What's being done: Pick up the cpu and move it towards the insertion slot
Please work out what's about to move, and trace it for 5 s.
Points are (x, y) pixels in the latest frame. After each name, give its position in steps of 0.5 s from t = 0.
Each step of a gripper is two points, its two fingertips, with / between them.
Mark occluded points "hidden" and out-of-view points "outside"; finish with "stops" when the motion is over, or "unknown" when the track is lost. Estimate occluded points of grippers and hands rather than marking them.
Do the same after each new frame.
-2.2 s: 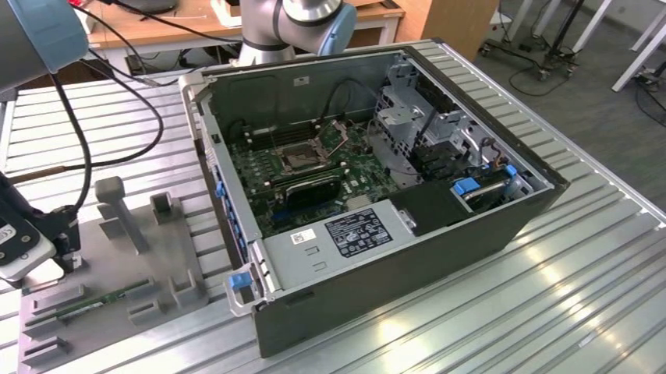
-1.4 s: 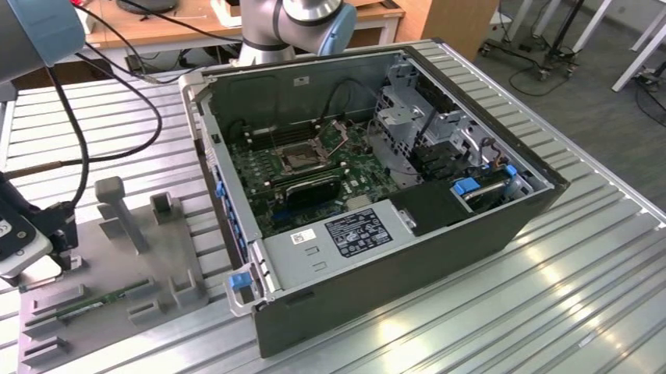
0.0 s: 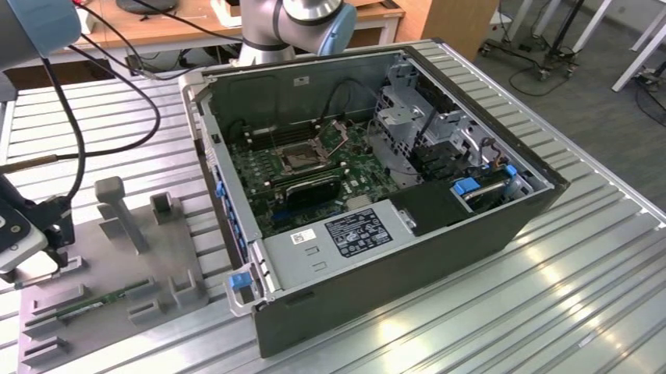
silver cpu chip: (37, 268) (36, 267) (35, 266) (35, 266) (34, 265) (33, 264) (33, 264) (32, 263) (31, 261) (29, 260) (26, 258)

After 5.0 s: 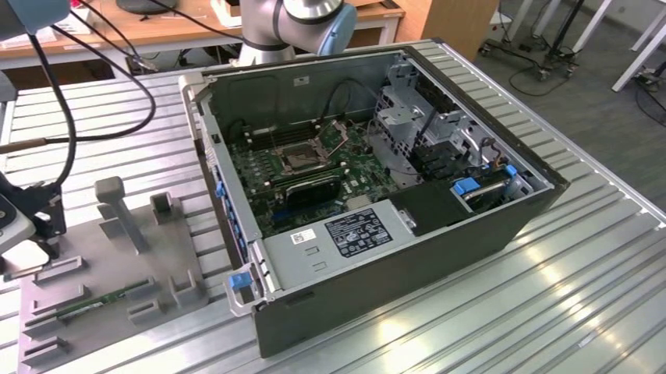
silver cpu chip: (26, 258) (24, 256) (22, 254) (20, 252) (19, 250) (16, 249) (14, 247) (11, 245) (10, 243) stops
gripper: (110, 298)/(70, 311) (109, 296)/(69, 310) (108, 295)/(68, 309) (107, 294)/(67, 308) (106, 293)/(65, 307) (106, 292)/(64, 305) (105, 290)/(63, 304) (103, 289)/(62, 303) (102, 287)/(60, 301) stops

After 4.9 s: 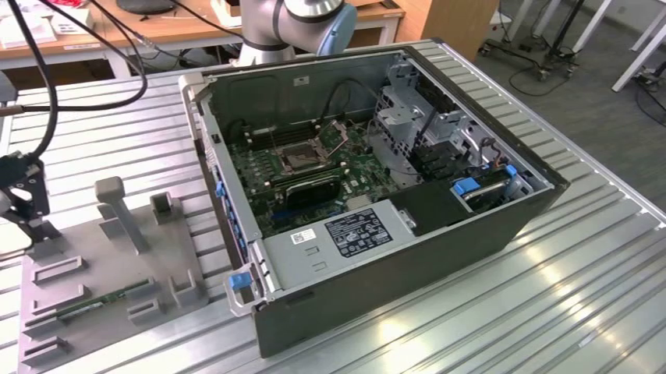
silver cpu chip: (6, 240) (5, 239) (4, 238) (4, 236) (3, 234) (2, 231) (1, 229) (0, 226) stops
gripper: (100, 285)/(58, 299) (100, 284)/(57, 298) (100, 284)/(57, 298) (99, 283)/(55, 297) (97, 280)/(53, 294) (96, 279)/(52, 293) (95, 277)/(50, 291) (93, 275)/(48, 289) (92, 273)/(46, 287) (90, 271)/(44, 285) (88, 268)/(41, 282)

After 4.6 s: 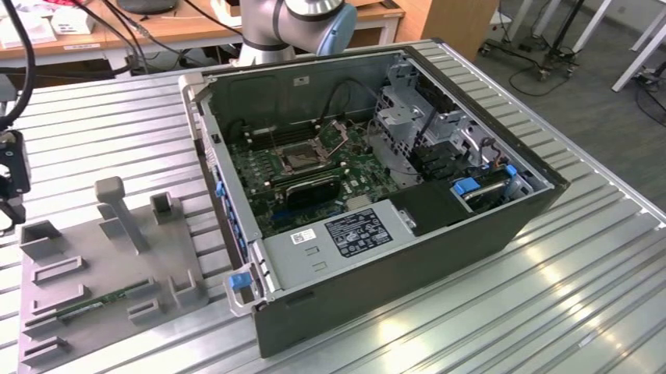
gripper: (90, 270)/(43, 284) (87, 267)/(41, 281) (85, 264)/(38, 279) (84, 262)/(36, 276) (83, 261)/(34, 275) (83, 261)/(34, 275) (82, 260)/(34, 275) (81, 258)/(32, 272) (79, 255)/(29, 270) stops

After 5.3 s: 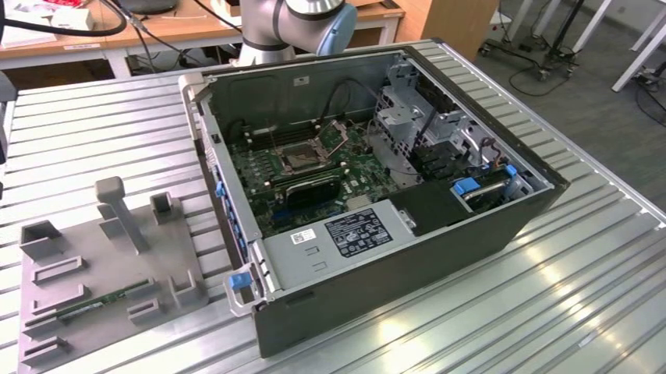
gripper: (76, 252)/(26, 266) (78, 251)/(28, 266) (80, 251)/(30, 265) (83, 250)/(34, 264) (86, 249)/(37, 263) (89, 248)/(40, 263) (92, 248)/(43, 262) (95, 247)/(46, 261) (98, 246)/(49, 260) (100, 245)/(52, 259) (103, 245)/(55, 258)

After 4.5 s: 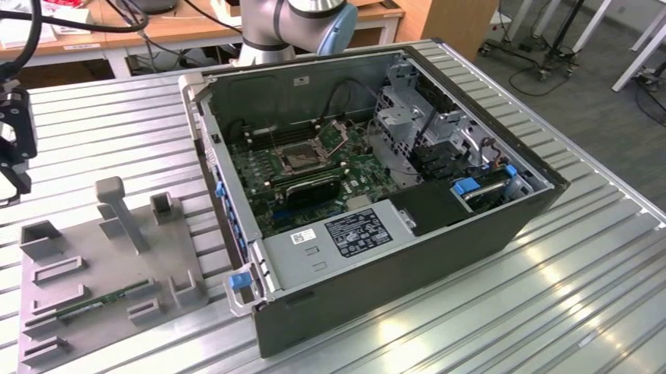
silver cpu chip: (0, 188) (1, 187) (2, 187) (4, 186) (9, 185) (13, 183) (18, 182) (24, 181) (32, 179) (38, 178) (41, 177)
gripper: (100, 245)/(52, 259) (103, 245)/(55, 258) (106, 244)/(59, 257) (110, 243)/(63, 256) (114, 242)/(67, 255) (118, 241)/(72, 254) (123, 239)/(77, 252) (129, 238)/(83, 251) (135, 236)/(90, 249) (141, 234)/(96, 247) (144, 234)/(100, 246)

